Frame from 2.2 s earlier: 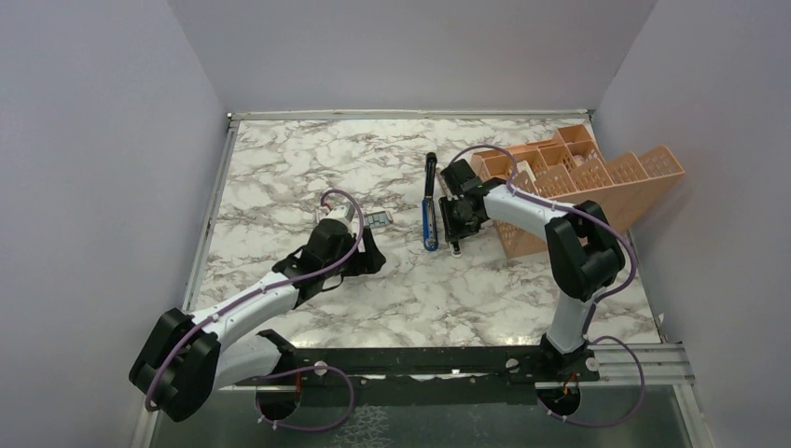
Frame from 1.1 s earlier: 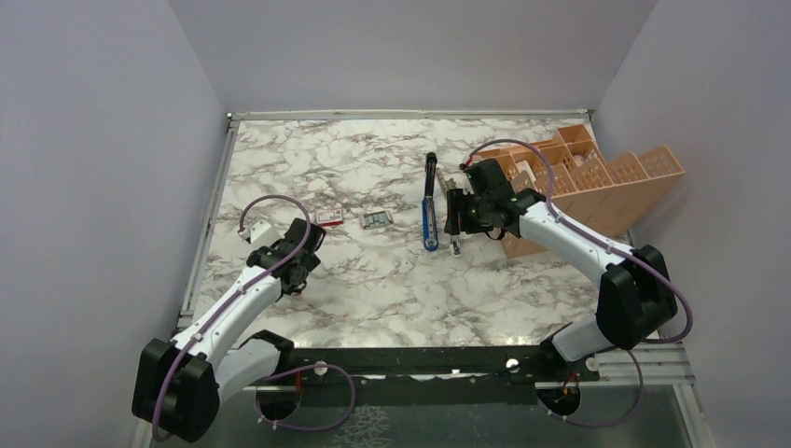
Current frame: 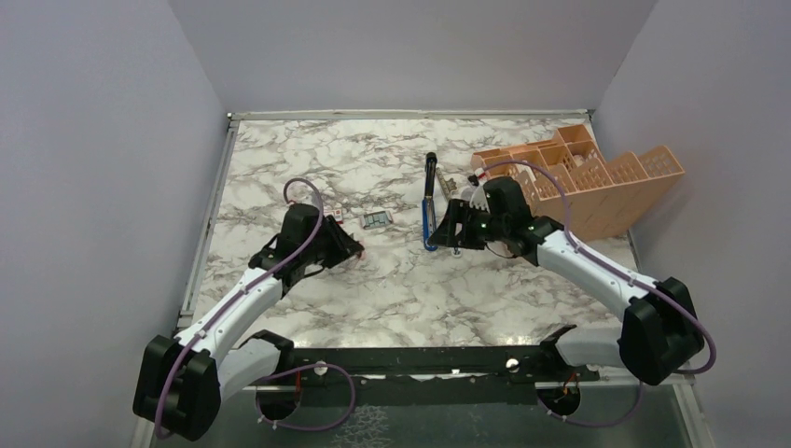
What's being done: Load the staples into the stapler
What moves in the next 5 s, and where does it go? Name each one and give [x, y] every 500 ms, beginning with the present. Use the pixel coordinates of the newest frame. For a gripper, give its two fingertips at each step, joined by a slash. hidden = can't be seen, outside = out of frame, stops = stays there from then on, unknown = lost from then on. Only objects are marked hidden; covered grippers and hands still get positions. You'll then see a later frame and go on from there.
small pink stapler: [357, 250] [387, 221] [398, 210] [399, 210] [399, 212] [400, 226] [398, 254] [405, 267] stops
robot's left gripper: [356, 251]/[362, 248] [391, 220]/[394, 219] [396, 216]/[398, 215] [397, 217]/[399, 216] [394, 216]/[399, 214] [371, 226]/[388, 220] [355, 268]/[374, 261] [364, 273]/[379, 267] [365, 272]/[380, 267] [365, 272]/[380, 267] [371, 278]/[383, 274]
robot's right gripper: [429, 240]/[447, 243] [411, 228]/[419, 231] [397, 234]/[400, 234] [394, 226]/[395, 226] [395, 227]/[396, 227] [400, 236]/[404, 236] [395, 263]/[401, 262] [401, 277]/[407, 276] [397, 274]/[404, 272] stops

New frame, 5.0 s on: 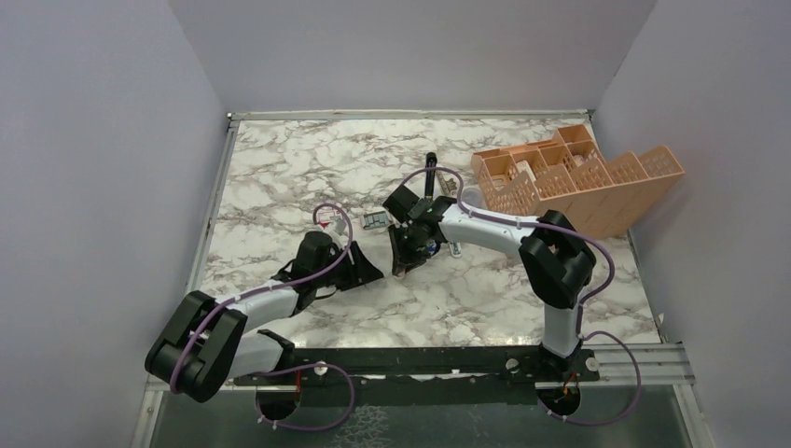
small pink stapler: [400, 267] [391, 270] [389, 271] [390, 271] [391, 265] [388, 264] [388, 263] [388, 261] [392, 252] [403, 229] [406, 225]
robot's left gripper: [371, 278]/[383, 274] [376, 283]/[384, 281] [376, 279]/[382, 277] [380, 279]/[380, 279] [385, 271]/[385, 271] [383, 278]/[383, 278] [384, 278]/[384, 278] [384, 278]/[384, 278] [381, 279]/[386, 278] [359, 275]/[375, 271] [347, 277]/[367, 271]
robot's right gripper: [396, 272]/[401, 272] [384, 272]/[389, 273] [380, 274]/[385, 274] [385, 274]/[390, 274] [396, 256]/[400, 256] [394, 249]/[405, 249] [386, 256]/[402, 256] [384, 263]/[396, 264] [385, 257]/[392, 257] [401, 231]/[409, 230] [402, 227]/[410, 227]

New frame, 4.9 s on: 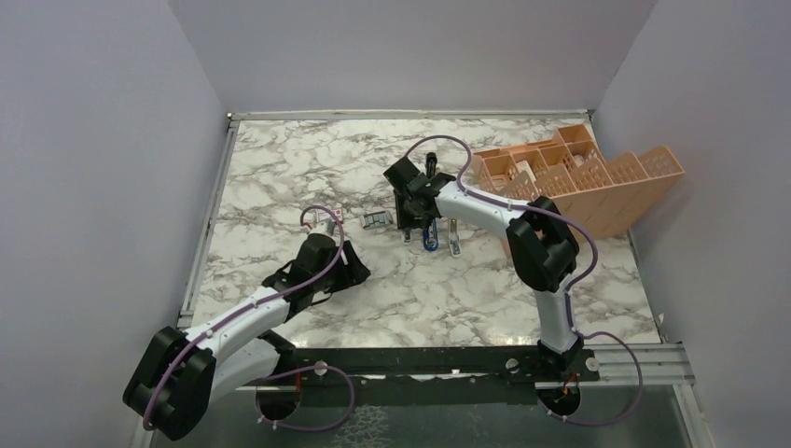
small tray of staples: [377, 219] [377, 219] [377, 219] [377, 219] [377, 219] [377, 219] [376, 226] [372, 242] stops
robot's left gripper: [349, 277]/[368, 271] [346, 274]/[367, 268] [343, 272]/[366, 266] [334, 237]/[362, 230] [322, 217]/[356, 209] [316, 211]/[350, 202] [309, 194]/[345, 187] [296, 192]/[333, 185] stops
robot's right gripper: [403, 228]/[410, 227] [401, 227]/[409, 226] [398, 229]/[413, 227] [399, 215]/[415, 212] [373, 189]/[385, 186] [370, 200]/[378, 196] [377, 211]/[382, 208] [375, 237]/[381, 233] [371, 237]/[374, 234] [362, 238]/[366, 235] [360, 242]/[365, 237]

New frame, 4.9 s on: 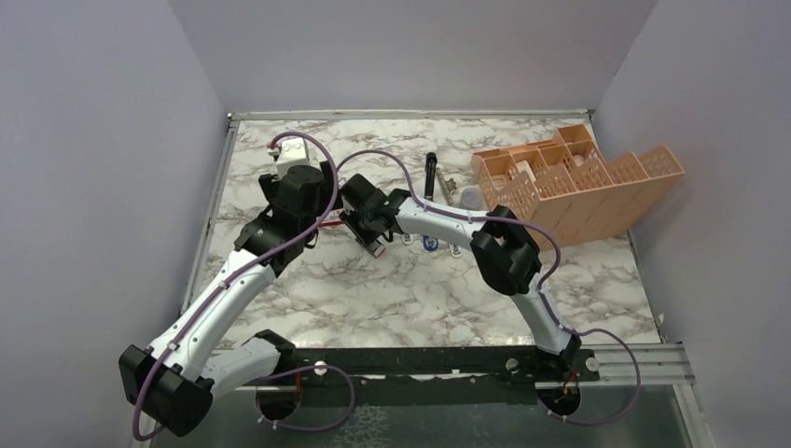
robot's right gripper: [360, 241]/[364, 237] [361, 243]/[365, 239] [363, 241]/[365, 239] [389, 263]/[391, 261] [394, 277]/[399, 272] [392, 268]/[405, 262] [394, 267]/[407, 263] [402, 275]/[414, 271] [408, 280]/[415, 277] stops

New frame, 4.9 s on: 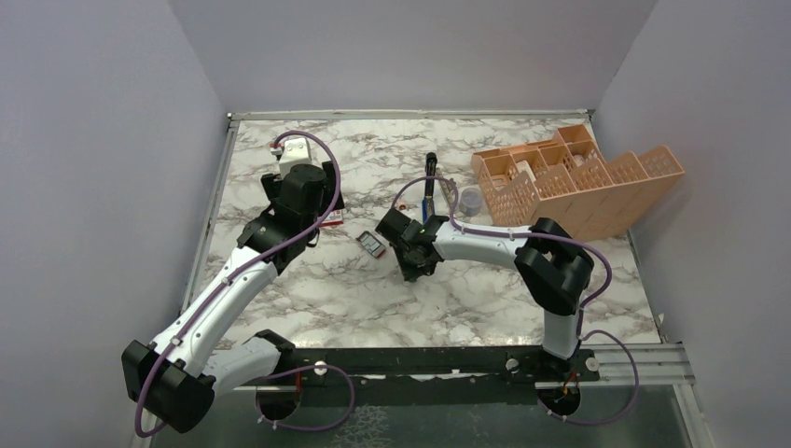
robot's right gripper: [409, 277]/[414, 276] [411, 273]/[414, 272] [427, 236]/[431, 236] [410, 220]/[413, 220] [404, 227]/[407, 226] stops

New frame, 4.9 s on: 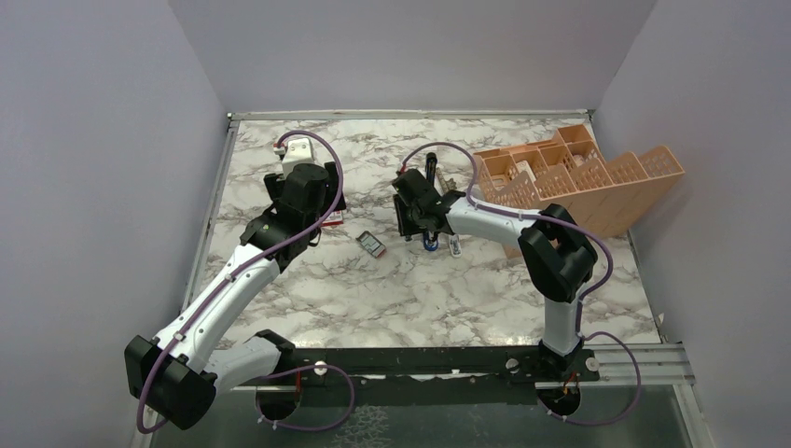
robot's right gripper: [400, 230]/[408, 228] [399, 227]/[406, 225] [374, 233]/[380, 230] [365, 242]/[371, 237] [365, 245]/[373, 239] [367, 244]/[372, 240] [367, 241]/[371, 238] [379, 243]/[383, 240] [407, 273]/[411, 270] [405, 278]/[414, 271] [404, 266]/[415, 261]

